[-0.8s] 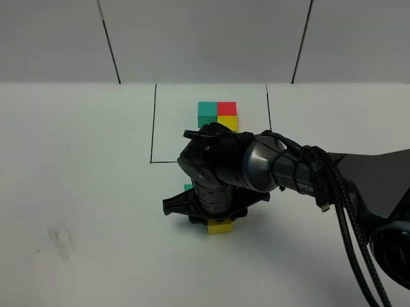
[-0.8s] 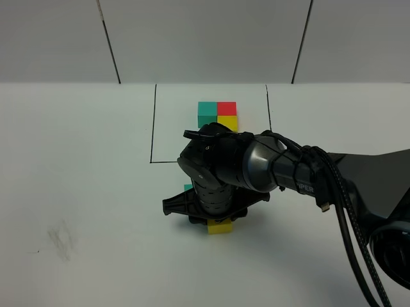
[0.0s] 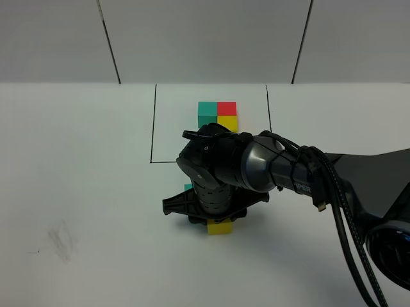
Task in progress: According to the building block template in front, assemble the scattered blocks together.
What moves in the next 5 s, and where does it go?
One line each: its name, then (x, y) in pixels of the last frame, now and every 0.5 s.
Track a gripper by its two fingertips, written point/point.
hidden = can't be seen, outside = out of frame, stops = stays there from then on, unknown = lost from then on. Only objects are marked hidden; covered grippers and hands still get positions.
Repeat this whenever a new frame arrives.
black robot gripper: (204, 221)/(233, 218) (206, 221)/(235, 219) (207, 221)/(236, 219) (208, 222)/(237, 219) (200, 216)/(247, 210) (191, 210)/(258, 200) outside outside outside outside outside

